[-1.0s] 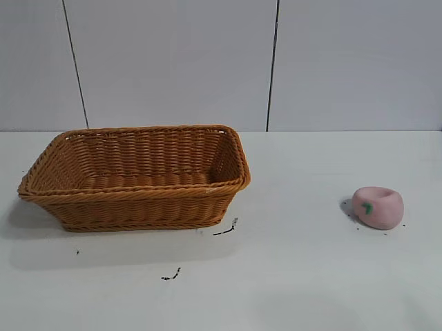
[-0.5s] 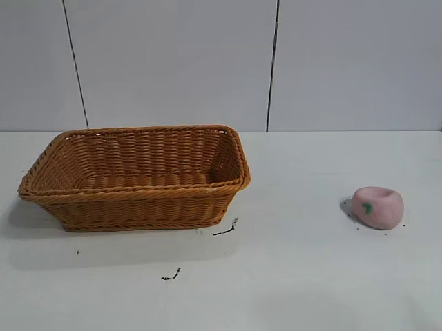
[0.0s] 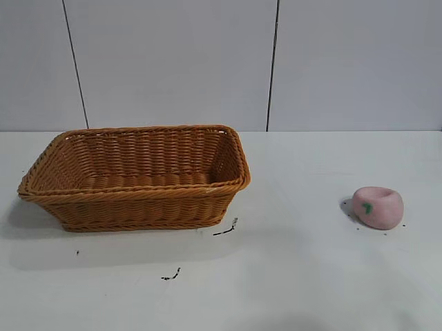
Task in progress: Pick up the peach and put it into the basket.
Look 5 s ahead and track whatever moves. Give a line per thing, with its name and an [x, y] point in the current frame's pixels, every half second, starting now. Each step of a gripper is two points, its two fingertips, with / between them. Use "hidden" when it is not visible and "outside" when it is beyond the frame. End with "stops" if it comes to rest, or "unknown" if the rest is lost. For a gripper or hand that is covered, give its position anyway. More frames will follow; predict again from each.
pink peach: [378, 208] [378, 208] [378, 208] [378, 208] [381, 207] [390, 170] [386, 88] [273, 59] [175, 116] [152, 150] [147, 168]
black robot gripper: outside outside [366, 172]/[437, 173] [351, 198]/[417, 200] [362, 208]/[400, 202] [378, 173]/[402, 161] [374, 92]/[400, 77] [262, 62]/[287, 46] [166, 121]/[186, 106] [149, 117]/[181, 106] [150, 85]/[200, 77]

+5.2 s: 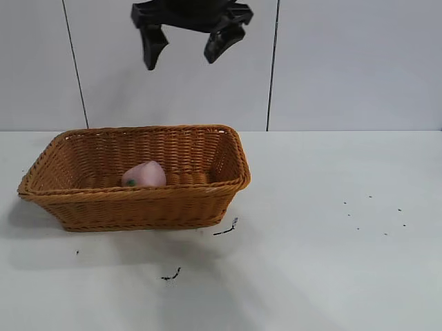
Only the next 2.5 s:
black robot gripper: [151, 70]/[210, 63] [266, 66]/[322, 63] [318, 57]/[377, 55] outside outside outside

